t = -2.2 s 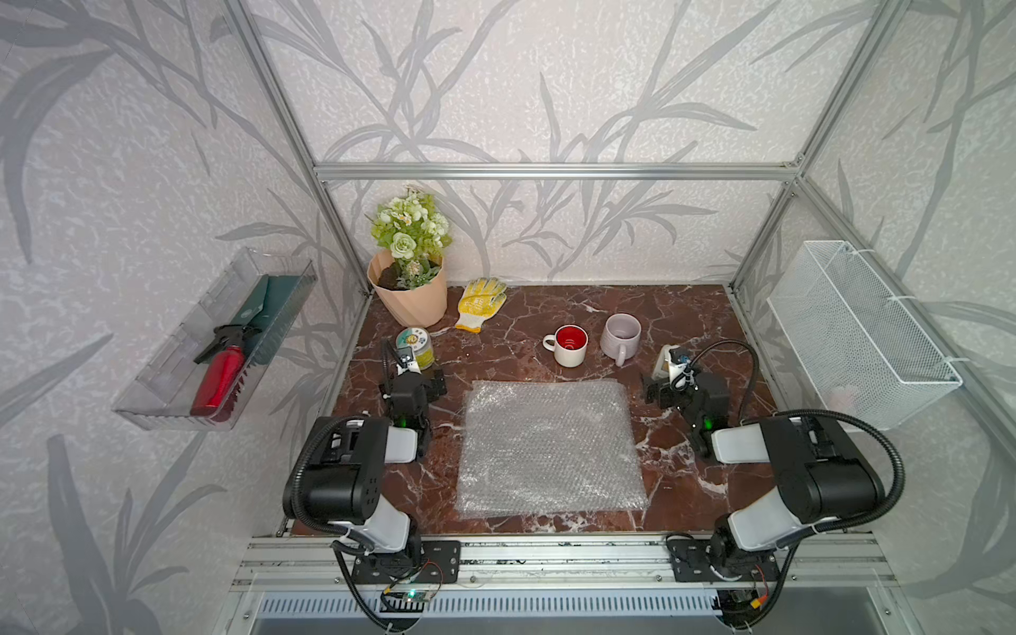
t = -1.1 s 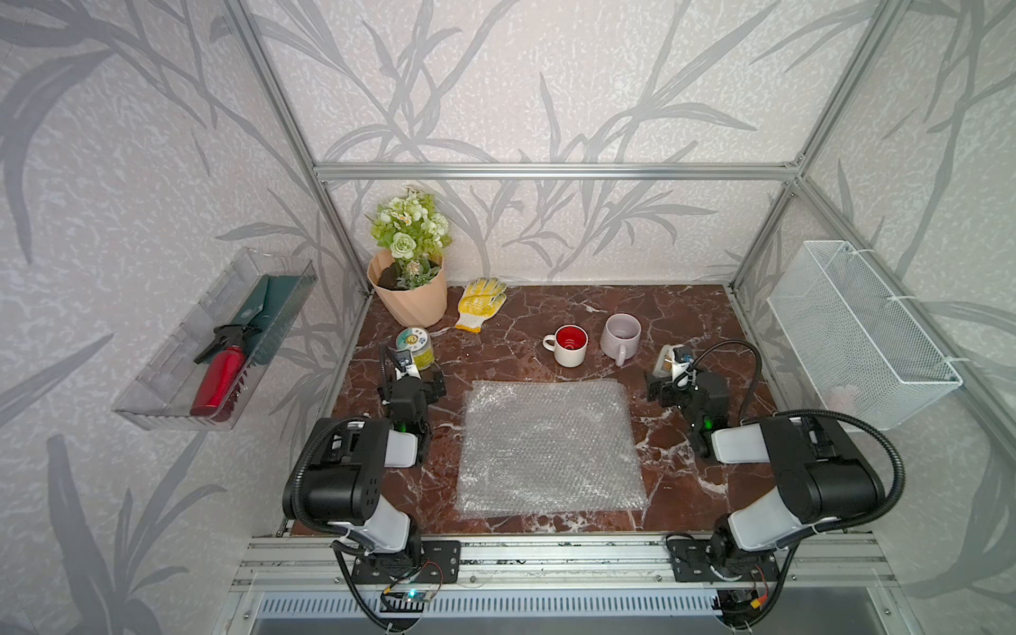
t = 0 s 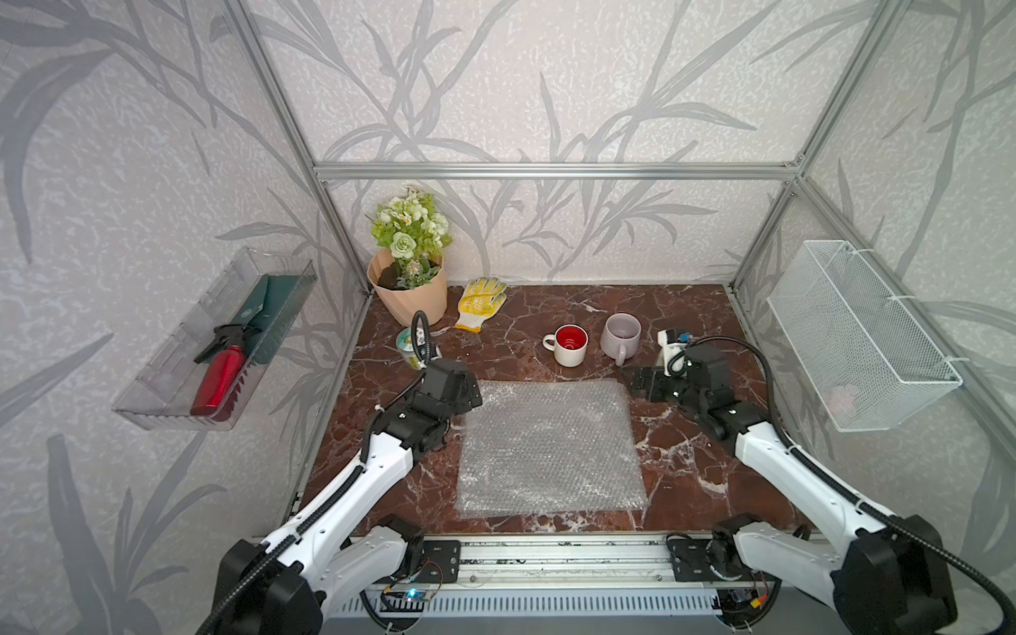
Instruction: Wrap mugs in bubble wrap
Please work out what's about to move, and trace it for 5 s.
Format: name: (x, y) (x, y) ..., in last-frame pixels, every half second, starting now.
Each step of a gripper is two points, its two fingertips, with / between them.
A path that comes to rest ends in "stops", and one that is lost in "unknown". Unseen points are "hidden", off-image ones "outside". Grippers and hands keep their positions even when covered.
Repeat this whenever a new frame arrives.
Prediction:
lilac mug: (621, 337) (621, 337) (621, 337) (621, 337) (620, 337) (620, 338) (620, 349) (605, 373) (569, 399) (552, 408) hidden
robot's left gripper: (427, 394)/(468, 381) (442, 407)/(482, 395) (442, 415)/(481, 402) (442, 429)/(480, 415) (438, 443)/(476, 427) (437, 448)/(475, 432) (441, 453)/(478, 438) (455, 454)/(490, 438) (462, 462)/(493, 445) stops
robot's right gripper: (621, 370)/(652, 371) (583, 361)/(613, 361) (616, 359)/(643, 363) (614, 347)/(633, 349) (620, 346)/(626, 347) (620, 345)/(626, 346) (630, 342)/(637, 343) (610, 357)/(617, 357) (563, 391)/(571, 391) (545, 391)/(553, 391) (541, 403)/(549, 403)

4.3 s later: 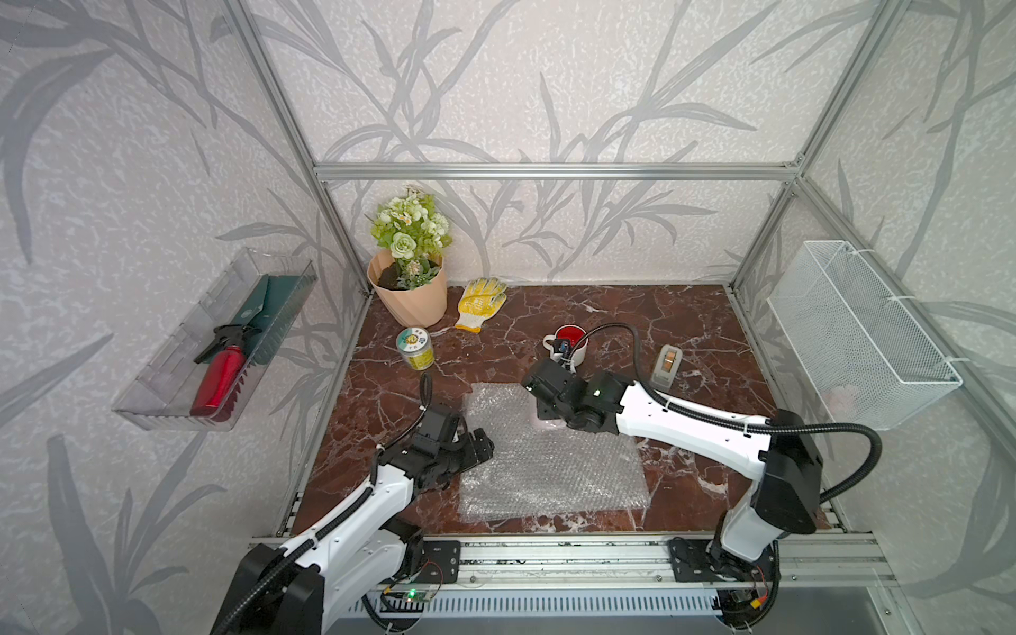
lilac mug: (552, 408) hidden hidden hidden hidden (548, 432) stops
robot's left gripper: (461, 463)/(493, 446) (461, 463)/(492, 447) (462, 463)/(490, 448) (463, 462)/(490, 448) (456, 462)/(490, 444) (445, 434)/(484, 420) (472, 412)/(512, 404) (487, 410)/(524, 403) (494, 413)/(530, 406) stops
robot's right gripper: (550, 393)/(558, 393) (542, 397)/(550, 396) (543, 420)/(551, 419) (548, 448)/(556, 447) (543, 453)/(562, 451) (586, 418)/(612, 418) (615, 397)/(635, 400) (608, 383)/(627, 387) (603, 374)/(616, 381) (606, 371)/(616, 376) (608, 383)/(617, 387)

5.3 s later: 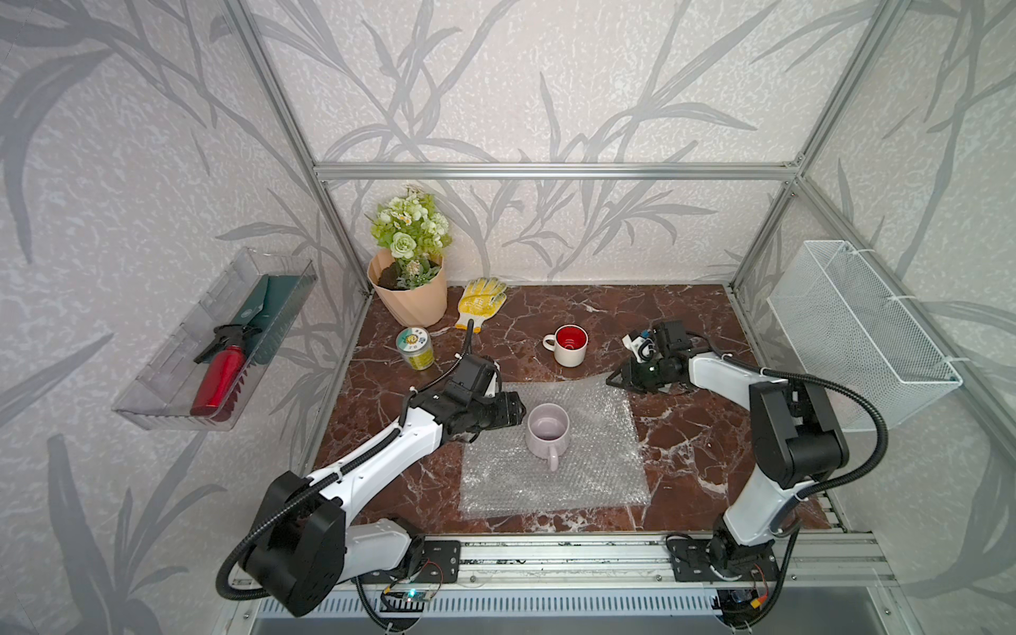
robot's left gripper: (498, 416)/(525, 411) (487, 410)/(506, 404) (494, 398)/(513, 391) (501, 393)/(533, 387) (496, 406)/(531, 394) (510, 406)/(541, 394) (523, 417)/(554, 406) (527, 418)/(553, 408) (531, 418)/(557, 408) (531, 428)/(557, 419) (531, 430)/(557, 420)
robot's right gripper: (607, 382)/(613, 384) (607, 380)/(608, 381) (613, 371)/(614, 372) (598, 361)/(599, 361) (571, 392)/(572, 392) (556, 417)/(557, 417) (550, 422)/(559, 419) (545, 426)/(557, 421) (546, 428)/(558, 423) (557, 414)/(570, 408) (621, 456)/(648, 452)

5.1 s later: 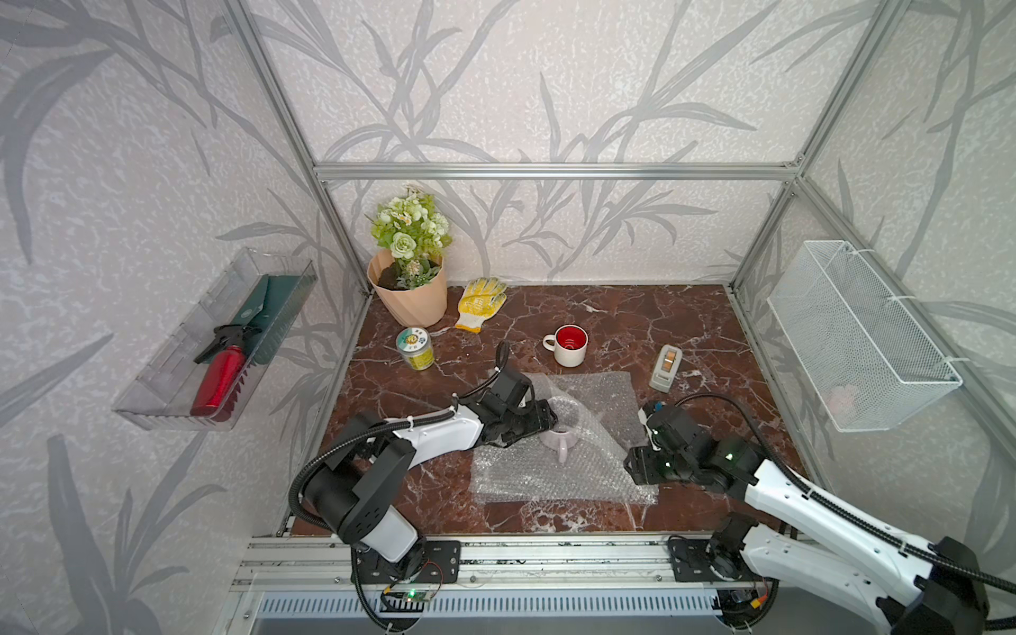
robot's left gripper: (531, 430)/(557, 420) (531, 430)/(557, 420) (531, 430)/(557, 421) (531, 432)/(557, 422) (530, 432)/(557, 422) (530, 407)/(559, 400) (528, 410)/(557, 404) (528, 411)/(557, 406) stops
robot's right gripper: (625, 465)/(653, 463) (631, 480)/(649, 481) (636, 478)/(638, 478) (601, 444)/(601, 444) (602, 437)/(622, 436) (646, 414)/(669, 417) (634, 409)/(655, 414) (630, 400)/(646, 409) (628, 389)/(639, 395) (634, 392)/(634, 392) (632, 369)/(633, 369)

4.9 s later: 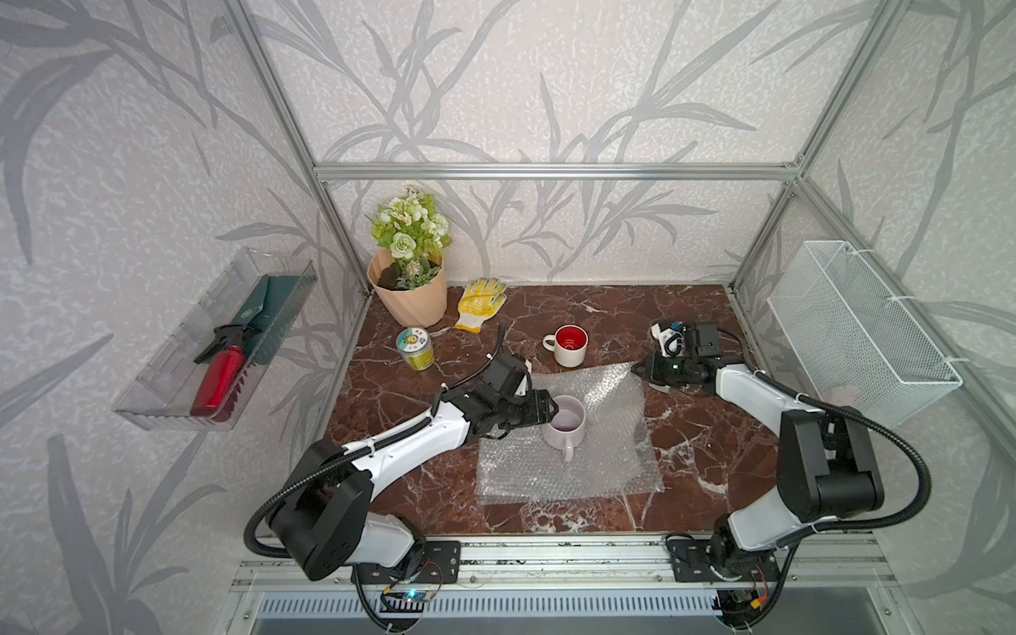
robot's right gripper: (632, 369)/(633, 369) (616, 371)/(617, 371) (582, 400)/(582, 400) (562, 428)/(563, 427) (556, 428)/(557, 428) (556, 428)/(557, 428) (555, 428)/(560, 427) (588, 422)/(608, 415) (621, 470)/(653, 466) (621, 488)/(653, 484) (644, 487)/(646, 487)

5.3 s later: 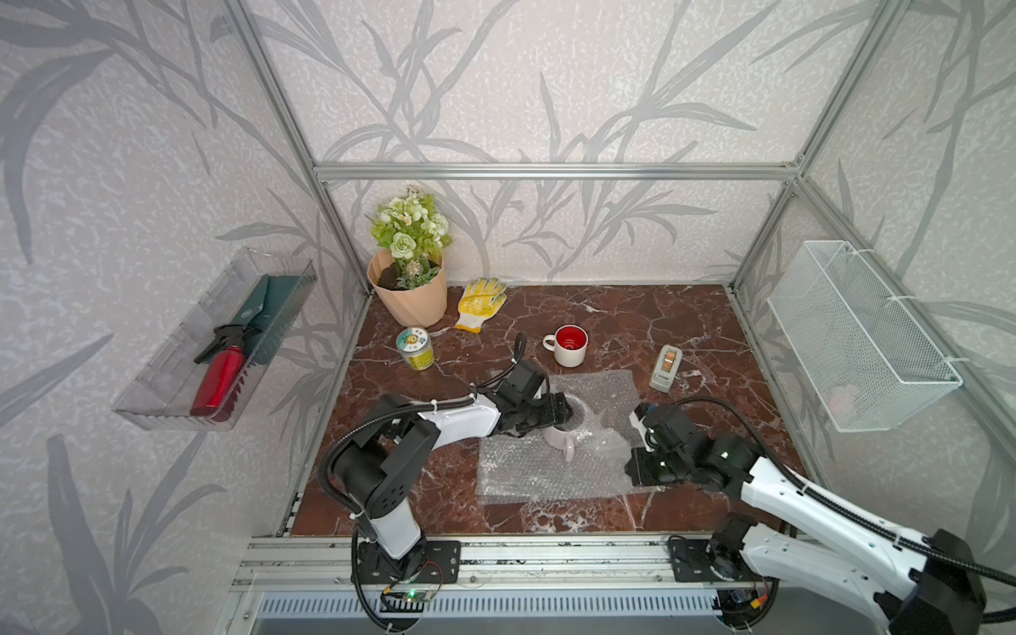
lilac mug: (564, 424) (563, 422) (562, 421) (553, 421) (542, 422) (536, 420) stops
bubble wrap sheet: (567, 437) (566, 439) (565, 441) (559, 441) (550, 441) (544, 440) stops
robot's left gripper: (544, 421)/(573, 413) (544, 421)/(573, 413) (544, 422)/(571, 414) (530, 423)/(556, 417) (517, 420)/(541, 416) (512, 418)/(536, 413) (504, 425)/(530, 419) (503, 425)/(529, 417) (504, 424)/(530, 417) stops
robot's right gripper: (625, 470)/(627, 470) (579, 420)/(580, 420) (559, 401)/(560, 402) (550, 397)/(551, 397) (544, 400)/(545, 401) (533, 400)/(533, 400) (524, 404)/(525, 404) (520, 404)/(524, 405) (542, 384)/(561, 385) (544, 411)/(564, 409) (541, 418)/(560, 415)

